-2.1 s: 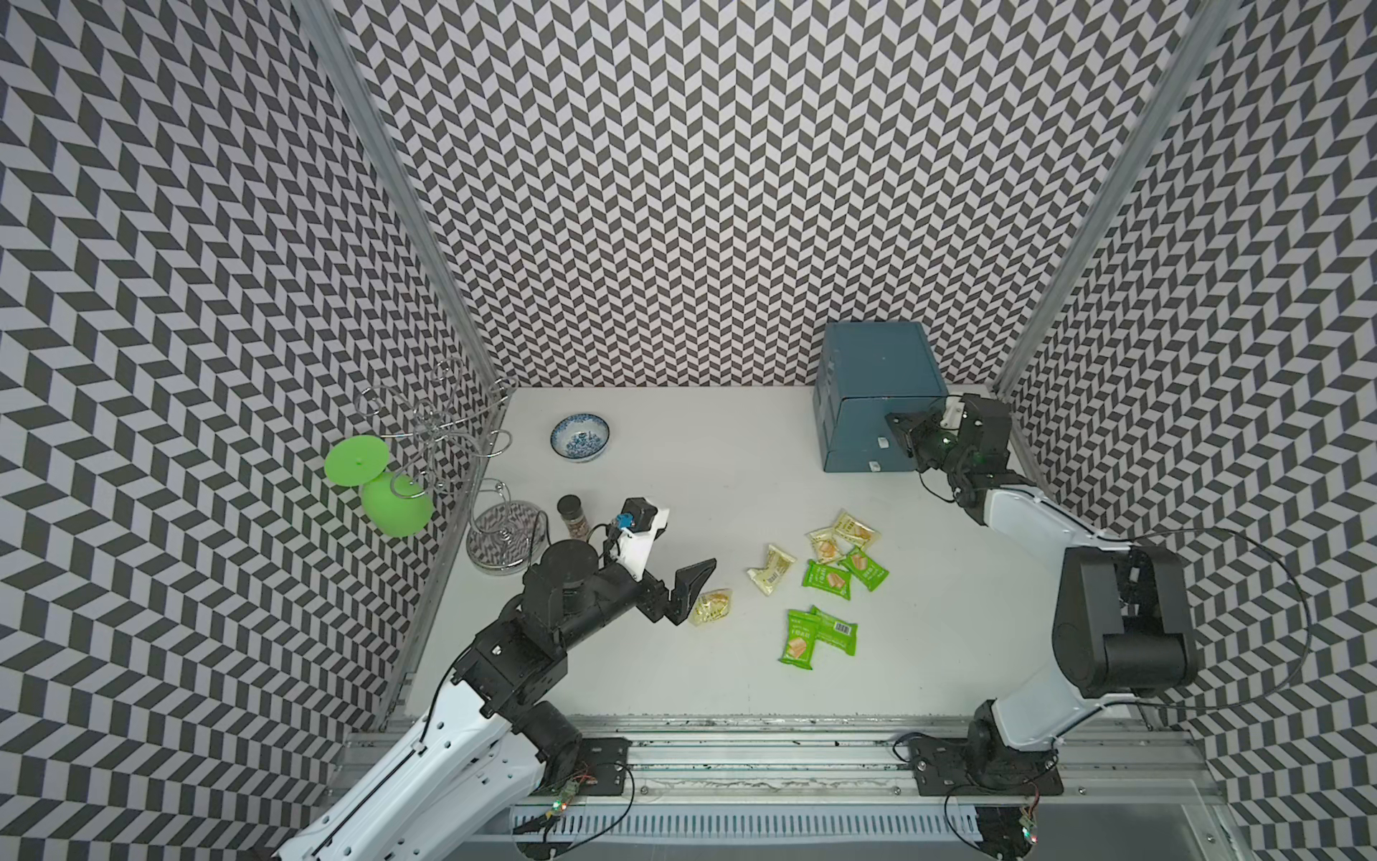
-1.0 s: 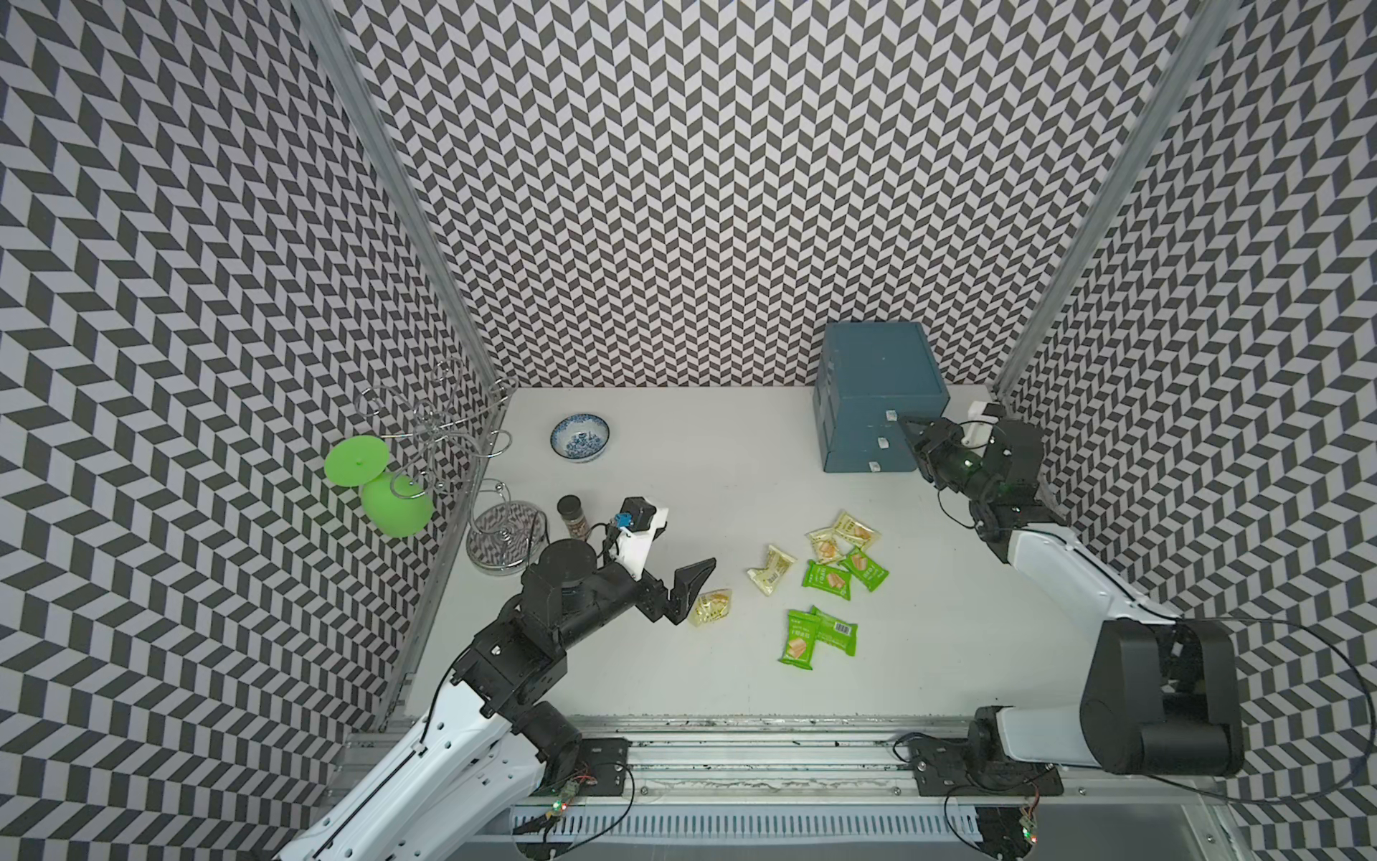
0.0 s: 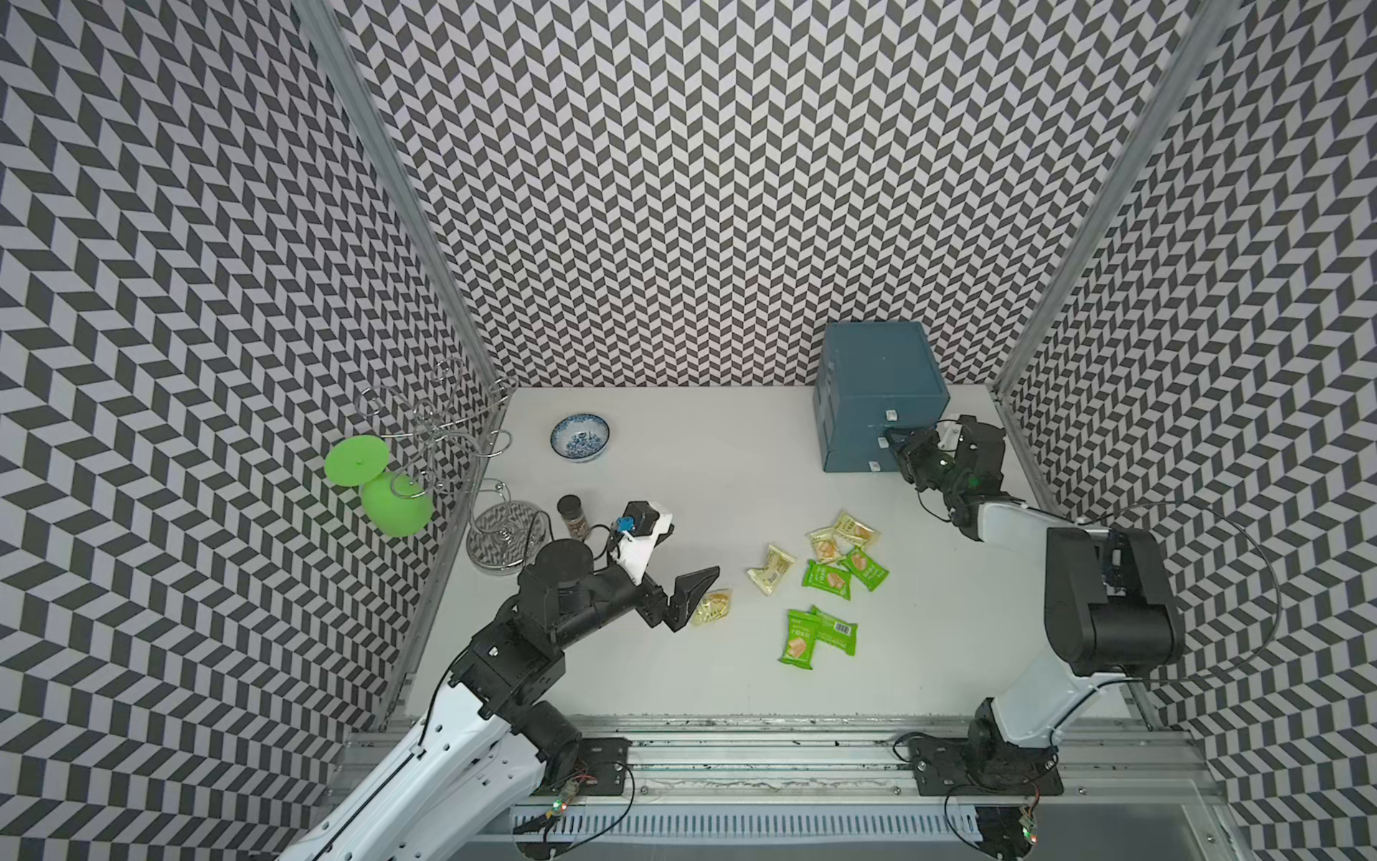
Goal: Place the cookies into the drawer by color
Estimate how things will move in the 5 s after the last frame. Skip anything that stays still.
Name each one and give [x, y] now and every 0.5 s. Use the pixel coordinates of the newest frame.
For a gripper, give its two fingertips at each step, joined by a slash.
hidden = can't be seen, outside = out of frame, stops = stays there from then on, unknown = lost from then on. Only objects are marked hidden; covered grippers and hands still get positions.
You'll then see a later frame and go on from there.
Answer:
robot's right gripper: [887, 430]/[891, 444] [883, 435]/[887, 450] [883, 439]/[883, 442] [886, 447]/[886, 448] [892, 466]/[893, 468] [894, 498]/[894, 500] [891, 495]/[896, 507] [903, 481]/[912, 498] [831, 504]/[852, 510] [769, 552]/[801, 562] [754, 560]/[792, 572]

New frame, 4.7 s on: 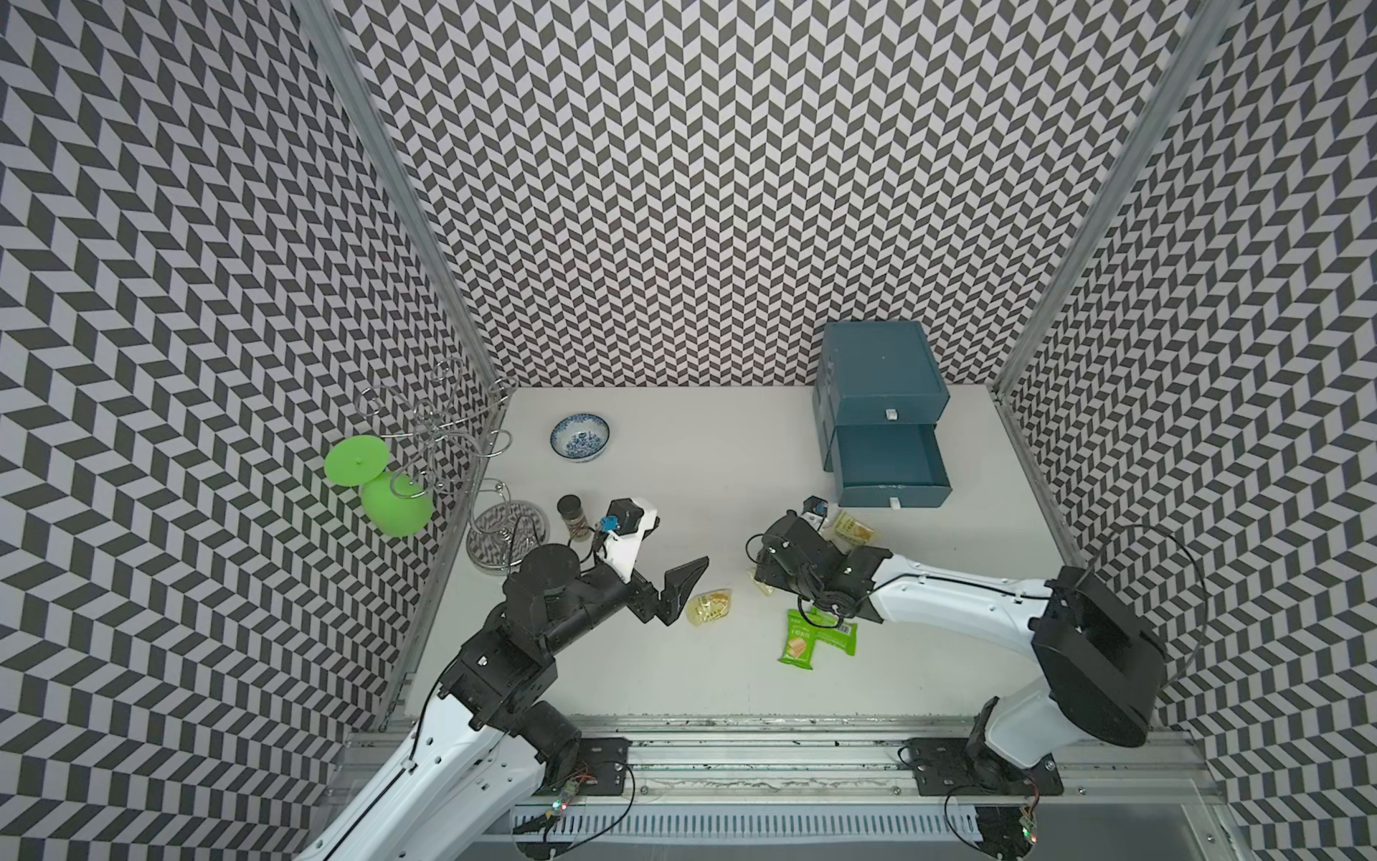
yellow cookie packet: [770, 568] hidden hidden hidden hidden hidden hidden [865, 450] stops
robot's left gripper: [661, 521]/[708, 561] [661, 521]/[708, 561] [661, 521]/[708, 561] [661, 521]/[708, 561] [661, 521]/[708, 561] [661, 521]/[708, 561] [660, 521]/[707, 560] [660, 521]/[707, 561] [660, 521]/[707, 561] [646, 515]/[698, 550] [634, 511]/[688, 542]
robot's right gripper: [759, 555]/[795, 566] [751, 560]/[788, 572] [761, 560]/[786, 569] [768, 563]/[786, 568] [784, 524]/[803, 530] [870, 425]/[890, 436] [869, 419]/[887, 428] [862, 434]/[883, 444] [859, 430]/[885, 441] [824, 446]/[849, 452] [750, 567]/[774, 561]

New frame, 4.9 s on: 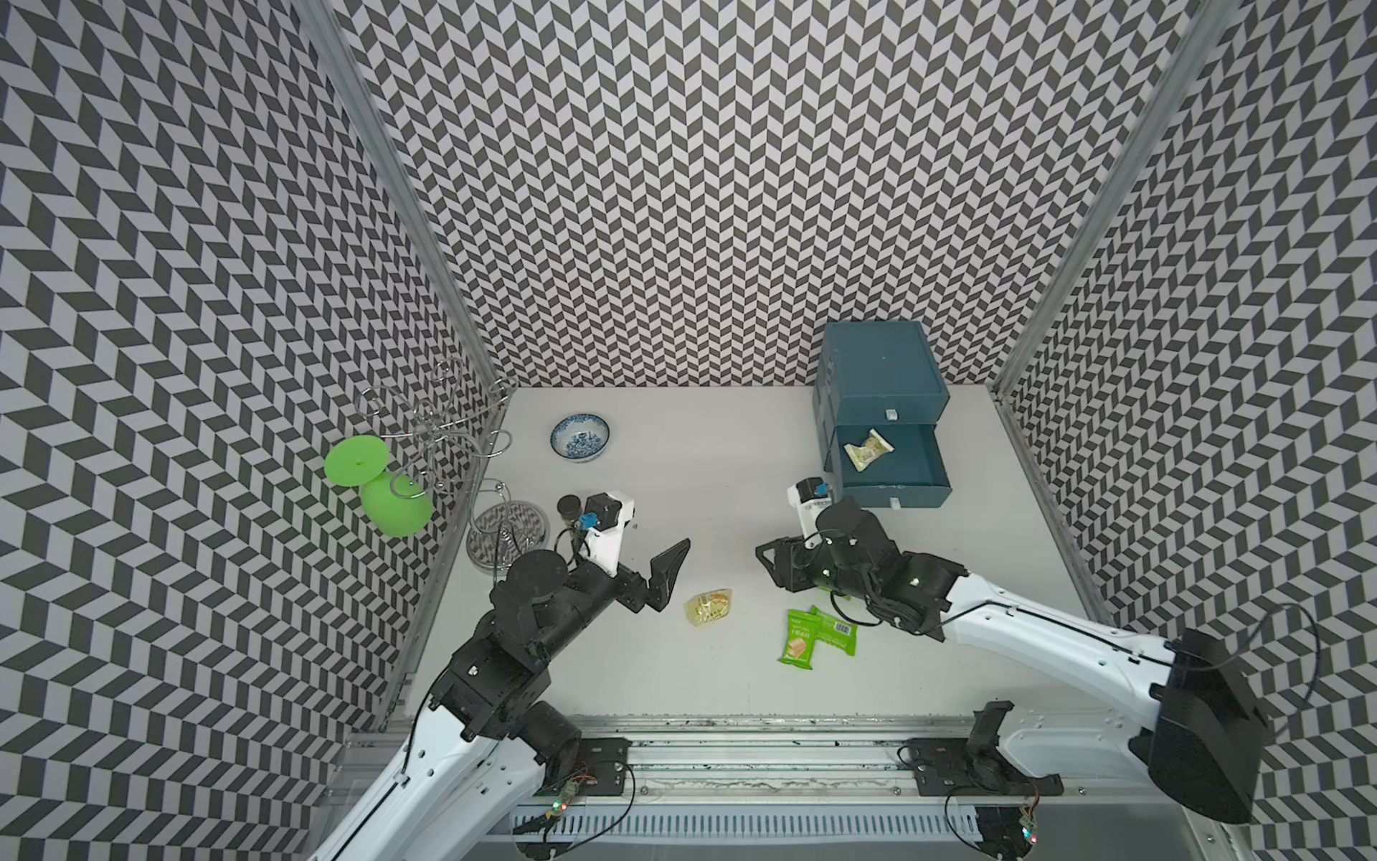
yellow cookie packet: [710, 607] [710, 607] [710, 607] [710, 610] [736, 578] [780, 524] [822, 479] [860, 449] [862, 452] [864, 468] [866, 473]
robot's right gripper: [757, 550]/[782, 545] [728, 606]/[751, 598] [718, 604]/[735, 600] [720, 602]/[728, 601] [731, 595]/[733, 595] [764, 546]/[767, 546] [875, 457]/[877, 458] [893, 435]/[895, 435] [881, 447]/[883, 448] [866, 447]/[880, 452] [898, 413]/[922, 420]

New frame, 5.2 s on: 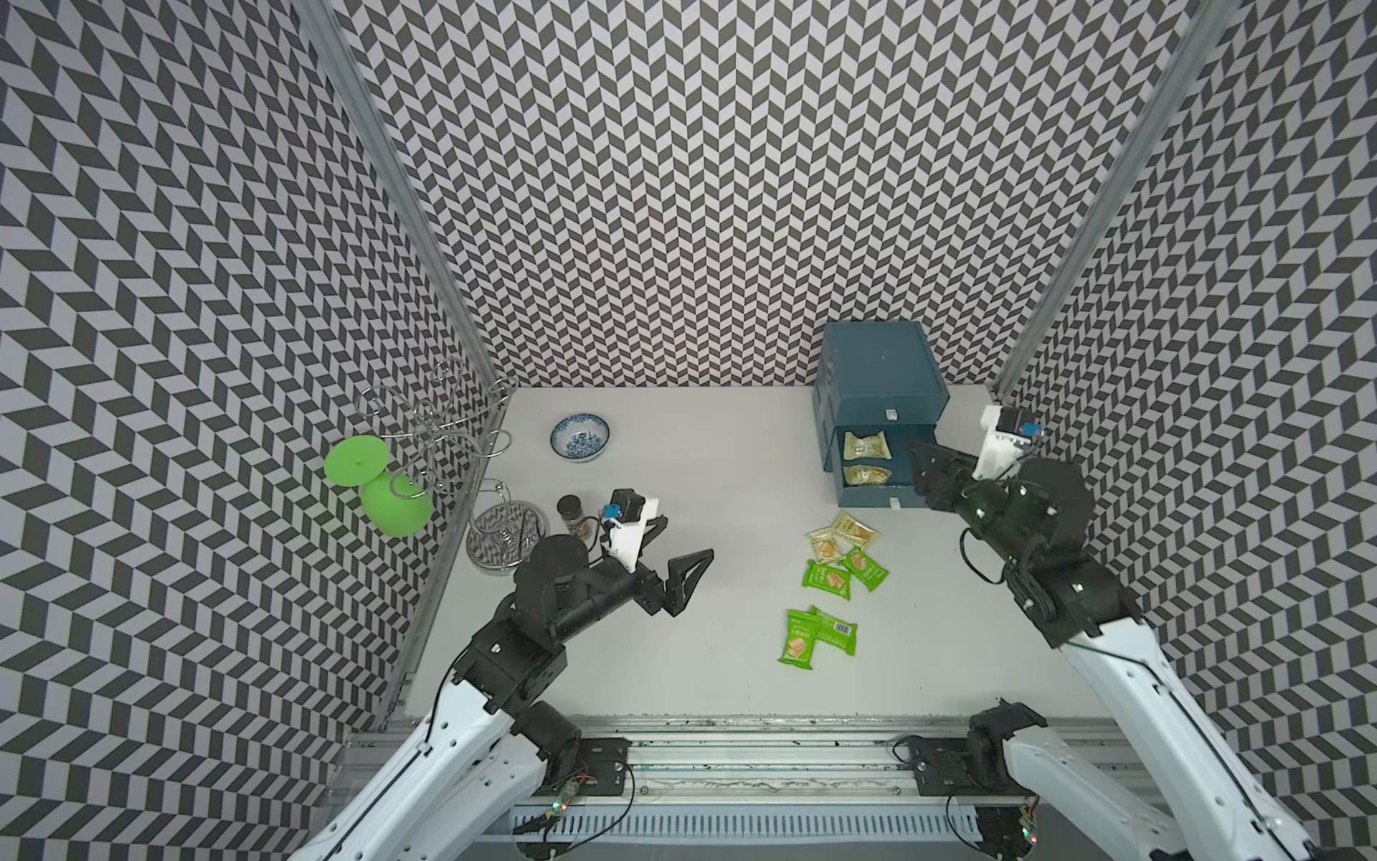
yellow cookie packet: [826, 545] [826, 545] hidden hidden hidden hidden hidden hidden [889, 426] hidden hidden
robot's left gripper: [668, 521]/[712, 554] [764, 552]/[809, 560] [817, 552]/[865, 560] [815, 544]/[854, 550] [810, 549]/[838, 553] [807, 554]/[830, 558] [800, 542]/[825, 546] [820, 473]/[848, 477] [891, 437]/[918, 443] [875, 452]/[899, 458] [862, 458]/[890, 465]
robot's right gripper: [907, 444]/[932, 449] [899, 544]/[923, 550] [898, 556]/[922, 561] [900, 553]/[923, 557] [901, 554]/[925, 558] [903, 558]/[927, 563] [905, 557]/[928, 563] [914, 557]/[936, 562] stops

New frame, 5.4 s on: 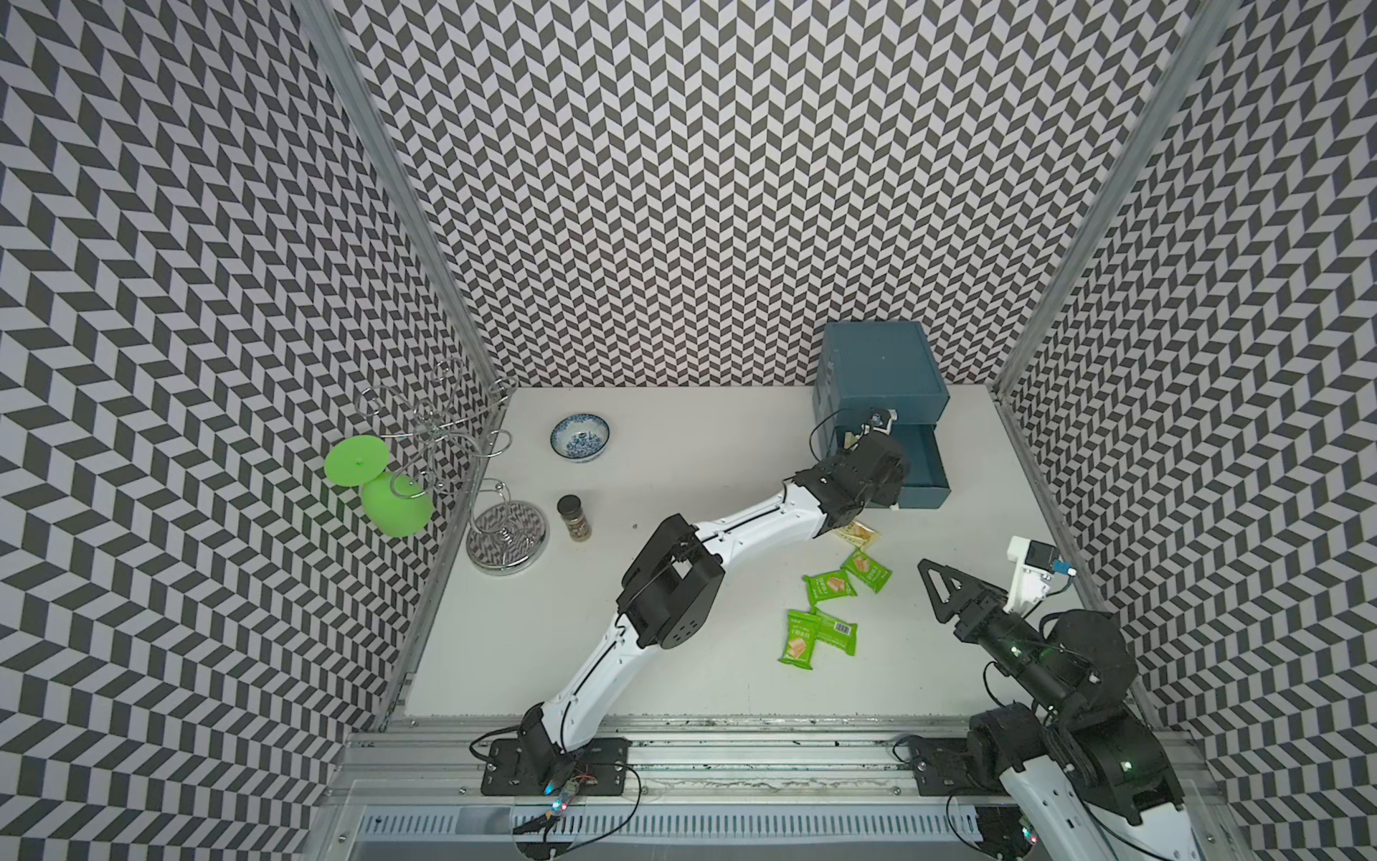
yellow cookie packet: hidden [867, 474] [867, 474] [867, 474] [867, 472] [865, 461] [863, 449] stops
yellow cookie packet: [854, 530] [854, 530] [854, 530] [854, 530] [854, 530] [854, 530] hidden [843, 525] [843, 527] [840, 518] [859, 477]
robot's left gripper: [860, 457]/[896, 466] [867, 403]/[927, 419] [757, 421]/[824, 449] [652, 525]/[708, 553] [628, 552]/[684, 573] stops
robot's right gripper: [919, 563]/[940, 570] [919, 558]/[942, 565] [902, 529]/[928, 536] [879, 511]/[908, 518] [855, 550]/[886, 559] [841, 524]/[879, 529] [829, 521]/[869, 522] [819, 535]/[853, 533] [829, 534]/[849, 533] [826, 531]/[846, 530] [841, 464]/[863, 464]

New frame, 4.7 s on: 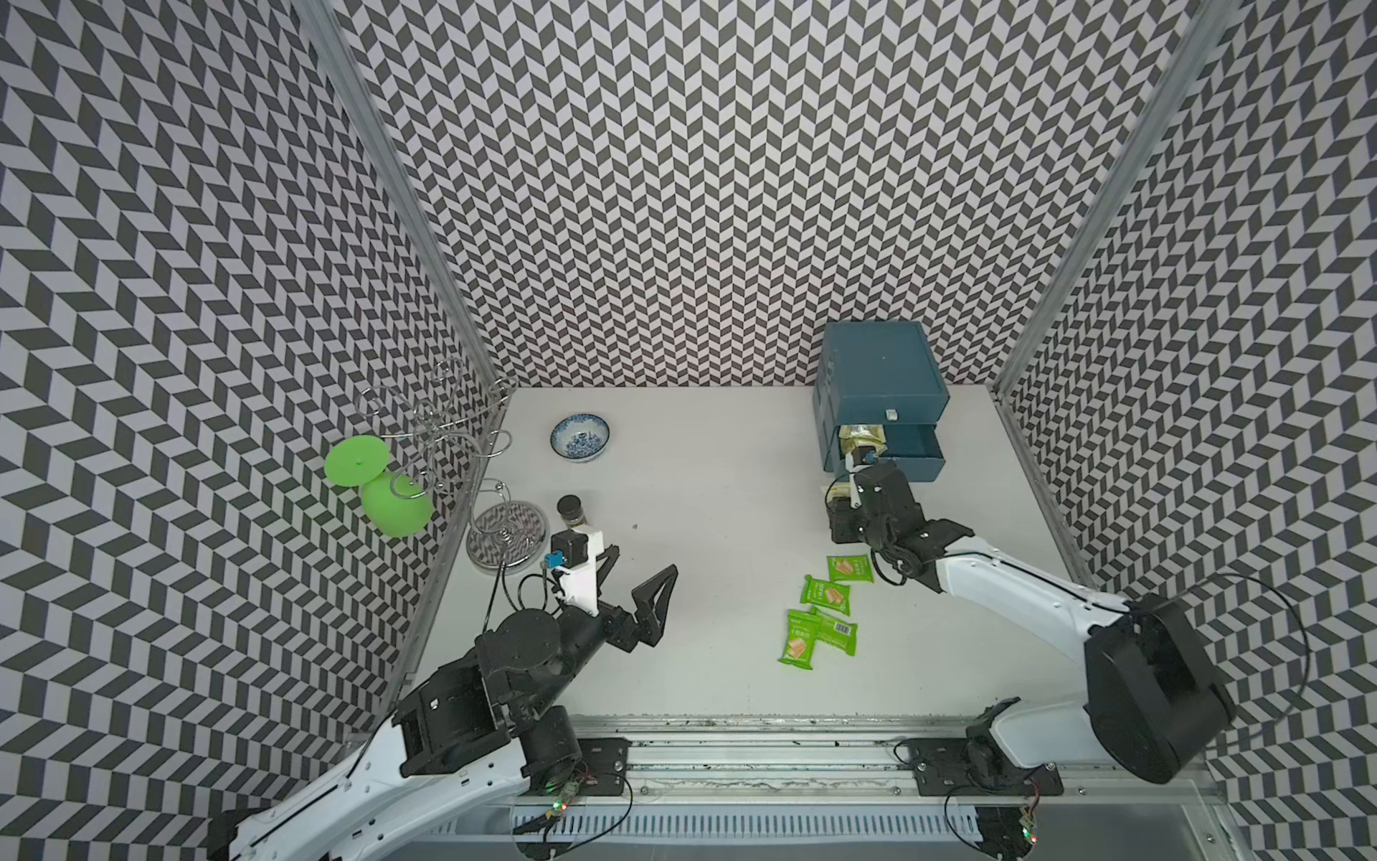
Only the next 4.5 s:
yellow cookie packet: [841, 497] [875, 459] [908, 421] [901, 428] hidden hidden hidden [893, 448] stops
robot's left gripper: [619, 550]/[676, 569] [628, 549]/[684, 574] [664, 557]/[711, 603] [671, 558]/[715, 609] [670, 556]/[714, 607] stops
robot's right gripper: [827, 506]/[848, 505] [870, 426]/[893, 429] [898, 417]/[918, 423] [881, 432]/[900, 439] [873, 426]/[900, 436] [888, 402]/[922, 415] [901, 442]/[930, 456] [877, 477]/[903, 495] [882, 467]/[900, 480] [883, 468]/[893, 474]

